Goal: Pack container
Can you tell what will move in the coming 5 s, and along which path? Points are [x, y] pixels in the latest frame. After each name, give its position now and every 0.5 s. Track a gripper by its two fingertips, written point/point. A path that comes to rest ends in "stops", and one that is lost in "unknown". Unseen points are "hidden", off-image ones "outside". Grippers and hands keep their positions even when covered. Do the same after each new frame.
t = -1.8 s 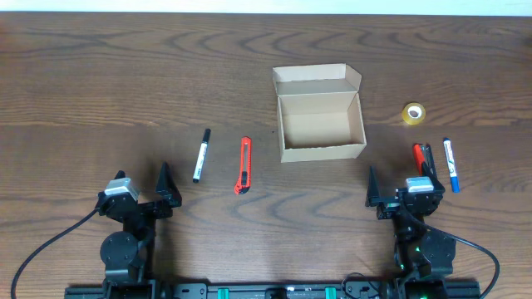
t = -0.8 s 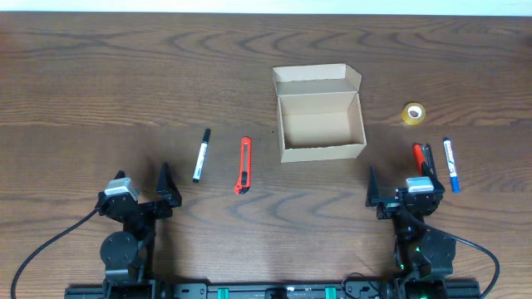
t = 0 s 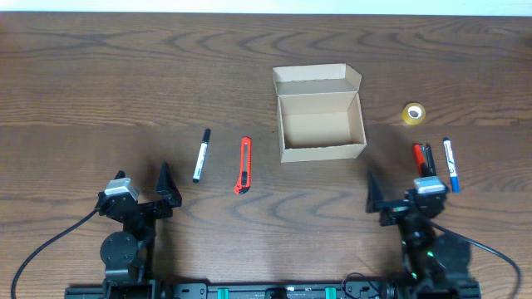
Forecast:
robot's right gripper: [372, 172]/[419, 165] [395, 173]/[448, 173] [430, 129]/[489, 143] [421, 111]/[471, 124] [431, 79]/[480, 91] [410, 86]/[452, 92] [388, 109]/[423, 113] [388, 105]/[424, 108] [383, 112]/[417, 115] stops

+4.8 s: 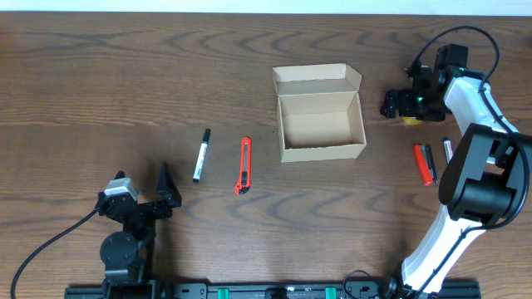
yellow tape roll: [413, 114] [413, 114] [414, 116] [413, 115] [411, 112] [408, 109] [390, 103] [362, 95] [334, 87] [326, 116] [321, 132]
robot's right gripper: [383, 111]/[417, 113] [383, 111]/[417, 112] [382, 113]/[416, 115] [389, 116]/[408, 117] [398, 116]/[398, 116] [399, 115]/[399, 115] [413, 69]/[413, 69] [380, 65]/[380, 65] [330, 91]/[330, 91] [321, 118]/[321, 118] [314, 130]/[314, 130]

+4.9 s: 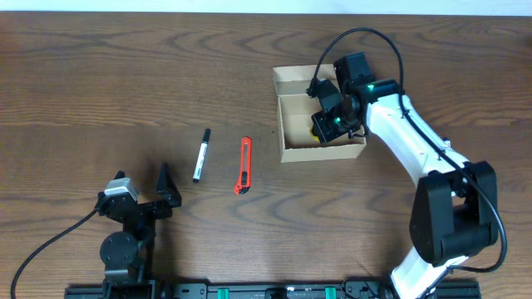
robot's right gripper: [315, 132]/[315, 132] [312, 132]/[312, 132] [303, 138]/[318, 131] [302, 120]/[320, 113] [369, 75]/[419, 70] [423, 114]/[481, 122] [406, 153]/[452, 164] [424, 153]/[467, 168] [415, 148]/[457, 156] [405, 152]/[444, 157] [403, 153]/[442, 155]

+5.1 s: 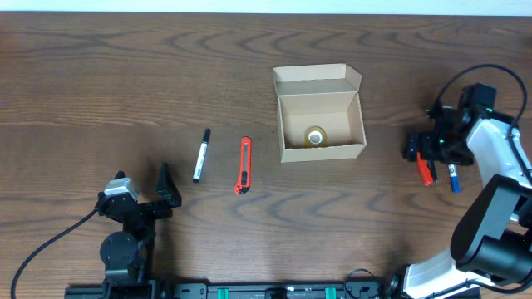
red stapler: [425, 164] [425, 164] [425, 164] [425, 164] [425, 164] [425, 164] [423, 164] [422, 163] [399, 106] [352, 79] [327, 95]
robot's right gripper: [407, 155]/[446, 157] [411, 156]/[447, 161] [407, 159]/[442, 164] [405, 159]/[440, 163] [402, 162]/[438, 165] [403, 164]/[440, 167] [419, 166]/[427, 166] [420, 163]/[421, 164] [394, 106]/[396, 106] [350, 75]/[351, 74] [317, 97]/[318, 96]

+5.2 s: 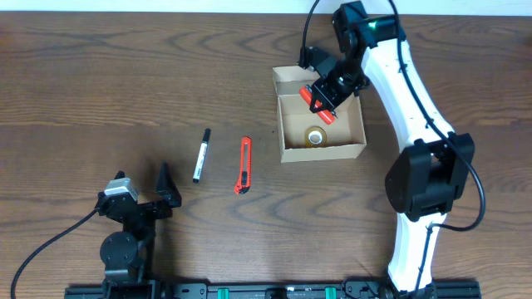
red stapler: [319, 105] [319, 127] [318, 135] [313, 136] stops
robot's right gripper: [316, 106]/[317, 106] [316, 132]/[317, 131] [316, 139]/[317, 139] [311, 143]/[322, 136] [311, 114]/[330, 102] [378, 83]/[427, 74] [429, 85]/[481, 94] [426, 127]/[469, 136] [458, 129]/[505, 139] [437, 140]/[475, 143] [447, 145]/[488, 143]

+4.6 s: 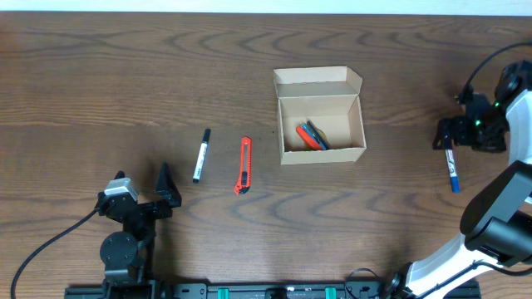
blue-capped marker: [451, 164] [451, 164] [451, 164] [451, 164] [451, 164] [451, 164] [451, 164] [446, 165] [443, 161] [427, 105] [411, 50]
robot's right gripper: [435, 146]/[473, 148] [452, 146]/[483, 144] [433, 164]/[471, 163] [428, 170]/[465, 168] [427, 168]/[463, 166] [429, 165]/[464, 165] [432, 164]/[460, 164] [443, 164]/[449, 164] [445, 160]/[445, 160] [422, 118]/[422, 118] [381, 49]/[381, 49]

